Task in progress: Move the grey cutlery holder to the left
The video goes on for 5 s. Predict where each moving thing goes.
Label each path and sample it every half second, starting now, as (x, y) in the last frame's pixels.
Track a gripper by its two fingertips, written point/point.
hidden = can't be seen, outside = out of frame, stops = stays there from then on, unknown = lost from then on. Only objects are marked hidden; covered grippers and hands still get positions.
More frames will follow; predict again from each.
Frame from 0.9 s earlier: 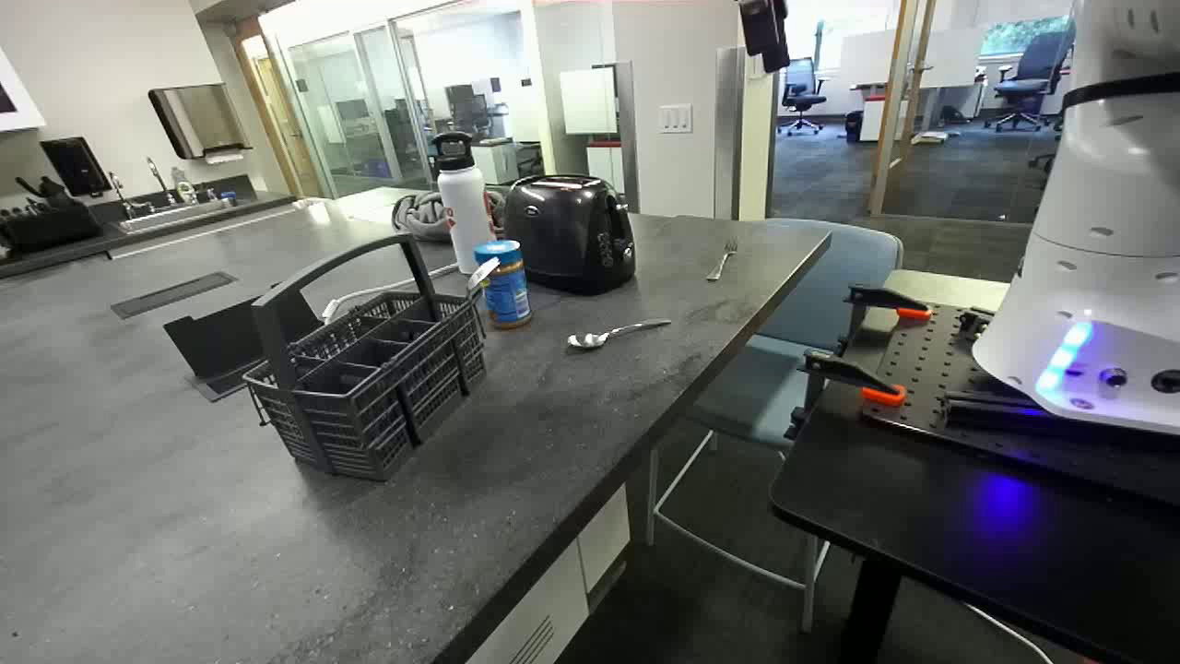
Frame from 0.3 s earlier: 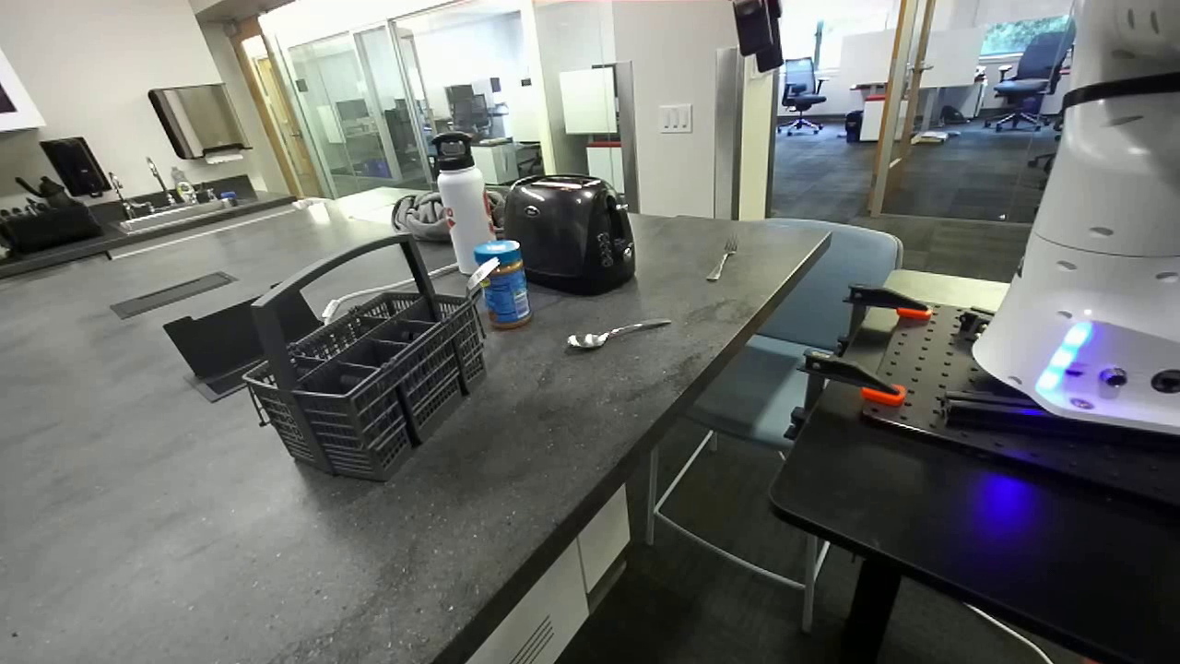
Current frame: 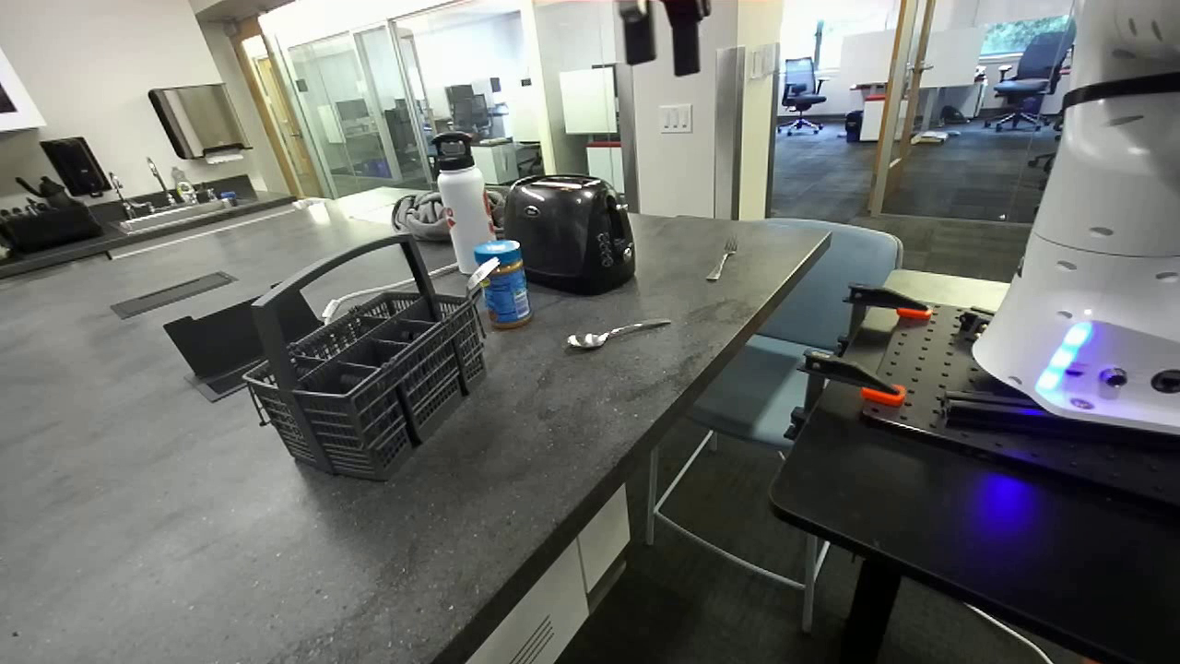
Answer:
grey cutlery holder: (369, 371) (369, 371) (369, 371) (369, 371) (369, 371) (369, 371) (369, 371) (369, 371) (367, 371) (350, 377) (341, 372)
silver fork: (459, 304) (459, 304) (459, 304) (459, 304) (459, 304) (459, 304) (459, 304) (459, 304) (457, 304) (441, 302) (423, 283)
gripper: (683, 77)/(643, 65) (519, 128)/(425, 131) (487, 142)/(391, 149) (469, 148)/(367, 156) (409, 190)/(312, 201) (350, 228)/(264, 224) (343, 250)/(264, 244) (364, 260)/(289, 260) (350, 275)/(314, 275) (336, 278)/(320, 278) (317, 267)/(298, 268)

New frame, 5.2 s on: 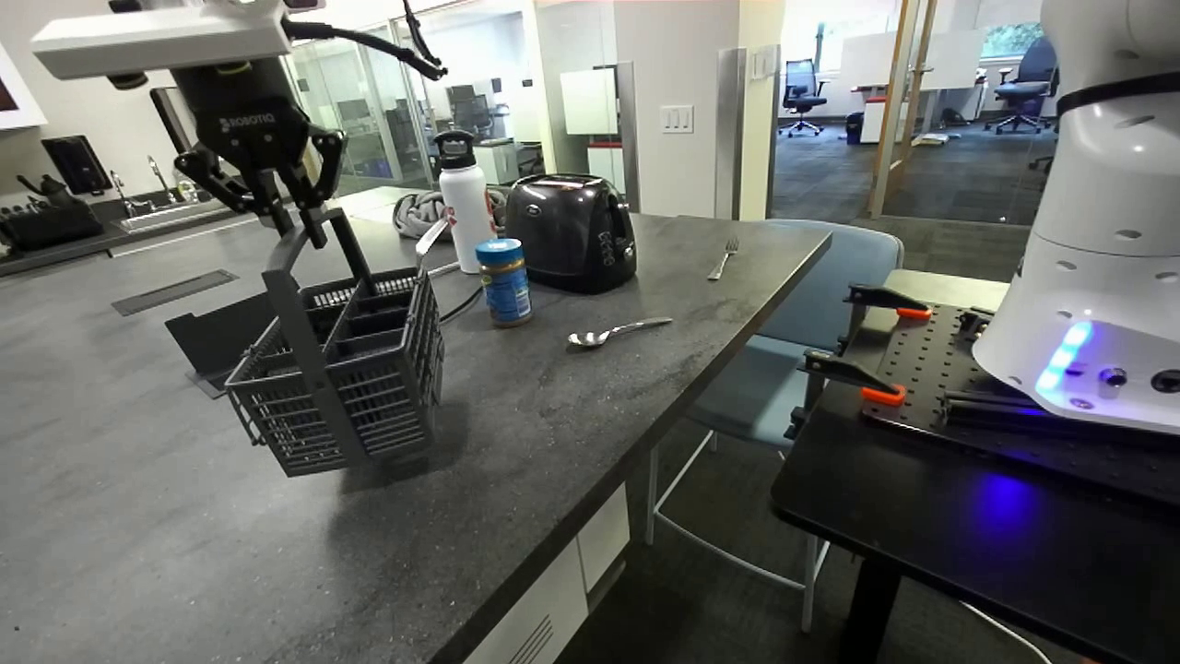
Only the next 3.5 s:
grey cutlery holder: (339, 365) (390, 336) (395, 350) (359, 387) (327, 408) (313, 419) (308, 426) (306, 431)
silver fork: (415, 269) (402, 246) (397, 255) (363, 285) (338, 300) (329, 313) (328, 321) (327, 327)
gripper: (318, 250)/(297, 253) (347, 217)/(328, 223) (349, 228)/(330, 235) (318, 250)/(296, 257) (288, 274)/(264, 281) (280, 285)/(257, 291) (271, 304)/(248, 310) (273, 271)/(191, 291)

